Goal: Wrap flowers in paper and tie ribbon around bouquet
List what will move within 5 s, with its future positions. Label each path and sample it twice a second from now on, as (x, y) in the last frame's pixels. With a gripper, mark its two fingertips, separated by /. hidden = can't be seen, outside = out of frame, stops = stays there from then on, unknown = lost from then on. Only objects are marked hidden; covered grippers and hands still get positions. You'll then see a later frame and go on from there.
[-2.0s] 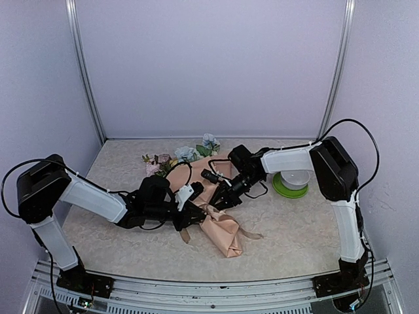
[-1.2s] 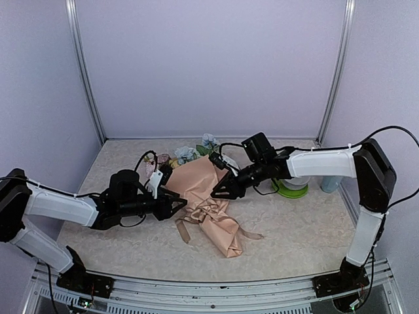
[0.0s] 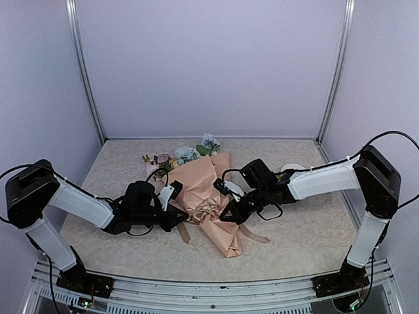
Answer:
beige satin ribbon: (213, 221) (215, 222) (214, 222) (213, 223) (213, 223) (213, 223) (213, 223) (213, 219) (205, 222) (199, 228) (198, 230)
robot's left gripper: (188, 216)/(188, 216) (186, 218)/(186, 218) (185, 220)/(185, 220) (183, 219)/(186, 222) (176, 208)/(184, 216) (186, 199)/(195, 207) (190, 205)/(199, 214) (193, 208)/(201, 216) (197, 205)/(202, 210) (197, 210)/(201, 214) (199, 211)/(203, 215)
robot's right gripper: (220, 219)/(220, 218) (231, 216)/(231, 216) (224, 213)/(224, 213) (221, 213)/(221, 213) (222, 209)/(232, 207) (250, 230)/(263, 226) (257, 252)/(263, 249) (252, 247)/(253, 247) (216, 238)/(216, 238) (181, 260)/(191, 241) (209, 198)/(221, 185)

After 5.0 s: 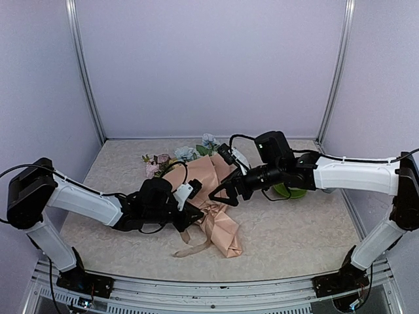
robot's right gripper: (209, 198)/(221, 185) (211, 222)/(215, 218) (207, 224)/(208, 223) (203, 221)/(207, 218) (201, 214)/(204, 212) (203, 214)/(203, 214) (203, 214)/(203, 213) (201, 213)/(205, 212) (201, 211)/(206, 209) (208, 186)/(225, 176) (229, 156)/(239, 147)

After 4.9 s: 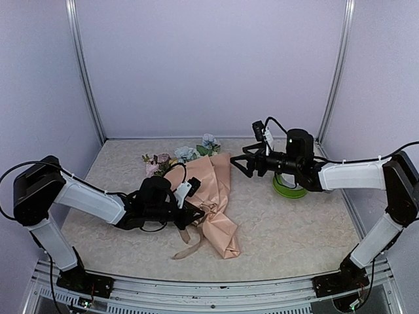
robot's right gripper: (230, 160)/(242, 151) (212, 197)/(216, 191) (211, 204)/(213, 200) (210, 203)/(210, 203) (206, 204)/(206, 204) (205, 209)/(208, 203) (209, 181)/(211, 179) (205, 197)/(206, 196) (201, 203)/(202, 202) (204, 207)/(205, 205) (207, 207)/(208, 205)

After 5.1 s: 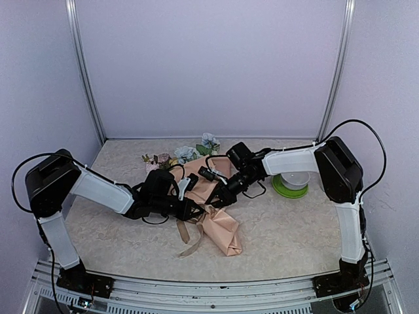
robot's left gripper: (202, 211)/(202, 211) (202, 211)/(202, 211) (200, 210)/(202, 211) (195, 206)/(200, 208) (182, 204)/(188, 206) (180, 213)/(185, 214) (186, 211)/(186, 211) (181, 213)/(181, 213) (176, 213)/(176, 213) (173, 213)/(173, 213) (170, 212)/(170, 212)
robot's right gripper: (206, 208)/(206, 206) (204, 209)/(204, 209) (205, 207)/(205, 207) (206, 200)/(206, 200) (206, 200)/(207, 200) (207, 201)/(207, 201) (209, 199)/(209, 199) (218, 197)/(218, 197) (230, 212)/(230, 212) (239, 221)/(239, 220) (242, 223)/(242, 222)

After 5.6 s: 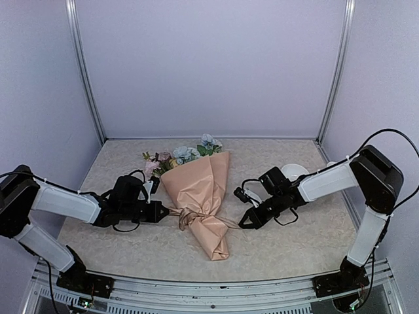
beige satin ribbon: (195, 218) (193, 218) (190, 220) (190, 219) (191, 214) (191, 210) (188, 208) (189, 209) (193, 212) stops
robot's left gripper: (167, 211)/(167, 211) (164, 211)/(164, 211) (160, 216)/(160, 216) (169, 207)/(169, 207) (175, 197)/(175, 197) (187, 185)/(187, 185) (184, 187)/(184, 187) (183, 188)/(183, 188) (168, 203)/(168, 203) (174, 189)/(175, 189) (194, 186)/(195, 187)
robot's right gripper: (240, 228)/(240, 228) (237, 232)/(237, 232) (235, 235)/(235, 235) (228, 219)/(228, 219) (207, 204)/(207, 204) (217, 254)/(217, 254) (224, 268)/(224, 268) (221, 259)/(221, 258) (212, 215)/(214, 210) (198, 206)/(203, 196) (190, 191)/(197, 181)

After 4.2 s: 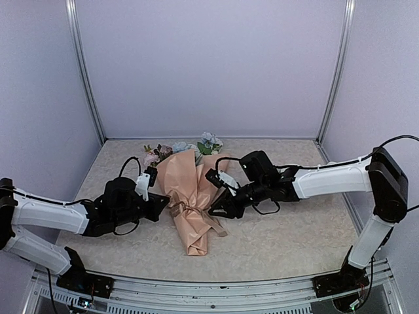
beige satin ribbon: (194, 213) (194, 211) (195, 211) (195, 213) (195, 213) (195, 213) (192, 213) (188, 213) (183, 213) (181, 213) (179, 214)
robot's left gripper: (168, 199)/(168, 199) (183, 179)/(184, 180) (195, 187)/(195, 188) (178, 173)/(186, 178) (166, 203)/(171, 204) (172, 204)/(177, 207) (173, 203)/(173, 203) (163, 211)/(163, 211) (155, 225)/(155, 225) (150, 234)/(150, 234) (152, 243)/(152, 243)
robot's right gripper: (209, 213)/(212, 208) (189, 195)/(195, 184) (191, 194)/(196, 185) (191, 193)/(196, 186) (190, 191)/(194, 184) (191, 193)/(195, 187) (191, 193)/(194, 187) (188, 191)/(192, 185) (192, 197)/(196, 191) (211, 214)/(217, 207) (210, 215)/(216, 208)

